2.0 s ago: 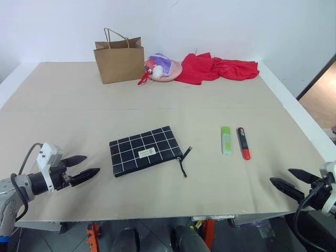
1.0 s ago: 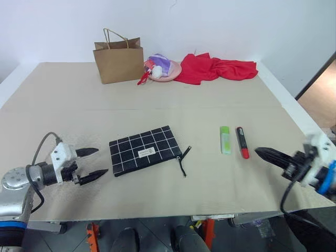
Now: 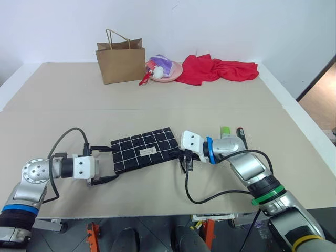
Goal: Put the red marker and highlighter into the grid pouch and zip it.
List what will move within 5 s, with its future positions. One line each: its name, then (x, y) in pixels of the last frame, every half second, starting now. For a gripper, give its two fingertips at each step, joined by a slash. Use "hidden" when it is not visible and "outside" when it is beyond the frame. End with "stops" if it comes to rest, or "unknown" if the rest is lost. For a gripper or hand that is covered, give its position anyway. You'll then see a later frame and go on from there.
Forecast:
black grid pouch: (146, 150) (147, 150) (148, 148) (150, 145) (160, 130) (159, 127) (159, 125) (159, 127) (158, 128) (159, 128) (159, 125)
left gripper: (118, 150)/(119, 176) (129, 145)/(131, 169) (135, 150)/(136, 164) (141, 155)/(142, 158) (149, 133)/(149, 138) (151, 131)/(151, 135) (152, 130)/(151, 134) (152, 132)/(151, 136) (151, 134)/(151, 137) (152, 133)/(151, 136) (152, 129)/(152, 133)
right gripper: (169, 154)/(170, 152) (167, 153)/(169, 151) (166, 150)/(170, 145) (164, 147)/(173, 137) (193, 118)/(204, 105) (188, 127)/(200, 114) (183, 125)/(187, 120) (174, 132)/(176, 130) (159, 140)/(161, 137) (149, 142)/(152, 134) (140, 151)/(148, 131)

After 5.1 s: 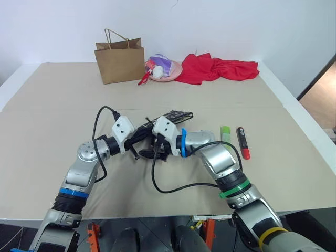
black grid pouch: (160, 124) (161, 125) (160, 128) (162, 129) (162, 130) (162, 132) (163, 132) (164, 133) (165, 134) stops
red-capped marker: (244, 143) hidden (244, 143) (247, 143) (236, 141) (225, 138) (214, 139) (211, 136) (203, 134) (183, 135) (170, 139)
left gripper: (152, 129)/(152, 133) (155, 132)/(154, 136) (154, 135)/(154, 139) (155, 135)/(155, 139) (155, 136)/(155, 140) (154, 137)/(155, 141) (154, 138)/(155, 141) (155, 138)/(156, 141) (157, 140)/(157, 144) (158, 143)/(158, 147) (159, 143)/(158, 147)
right gripper: (138, 153)/(147, 130) (175, 141)/(187, 121) (237, 149)/(252, 144) (242, 150)/(250, 148) (234, 147)/(240, 142) (225, 145)/(229, 137) (216, 145)/(219, 137) (213, 141)/(215, 133) (205, 139)/(208, 131) (188, 142)/(191, 128) (184, 142)/(190, 118)

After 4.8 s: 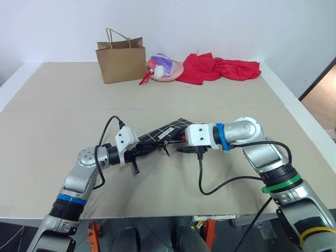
red-capped marker: (169, 140) (173, 137) (174, 139) (173, 127) (172, 129) (175, 134) (177, 137) (177, 136) hidden (167, 133) (168, 131)
green highlighter: (226, 140) (226, 140) (226, 140) (225, 140) (214, 138) (209, 140) (206, 142) (199, 139) (178, 141) (168, 139) (165, 136)
left gripper: (159, 143)/(158, 147) (159, 143)/(159, 146) (159, 143)/(158, 147) (156, 134)/(156, 138) (154, 134)/(154, 138) (157, 139)/(157, 143) (159, 142)/(159, 146) (159, 142)/(159, 146) (159, 143)/(159, 147) (159, 143)/(159, 146) (157, 138)/(157, 142)
right gripper: (176, 150)/(181, 128) (197, 130)/(202, 103) (217, 141)/(234, 131) (215, 146)/(229, 140) (216, 148)/(224, 142) (217, 150)/(222, 140) (217, 151)/(219, 140) (209, 147)/(211, 135) (180, 146)/(182, 135) (183, 138)/(185, 118) (198, 152)/(203, 131)

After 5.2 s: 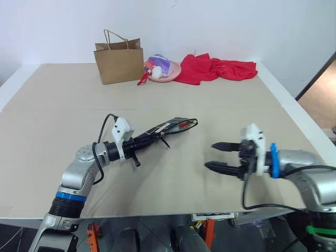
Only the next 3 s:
black grid pouch: (164, 130) (166, 129) (169, 129) (172, 131) (174, 133) (177, 144) (174, 150)
left gripper: (156, 136)/(156, 140) (158, 133)/(158, 136) (160, 132)/(160, 135) (160, 133)/(160, 137) (160, 134)/(160, 138) (157, 144)/(158, 150) (116, 131)/(128, 139)
right gripper: (204, 164)/(211, 146) (175, 148)/(180, 139) (163, 138)/(166, 134) (181, 143)/(188, 133) (198, 148)/(210, 132) (244, 153)/(258, 139) (246, 152)/(260, 140)

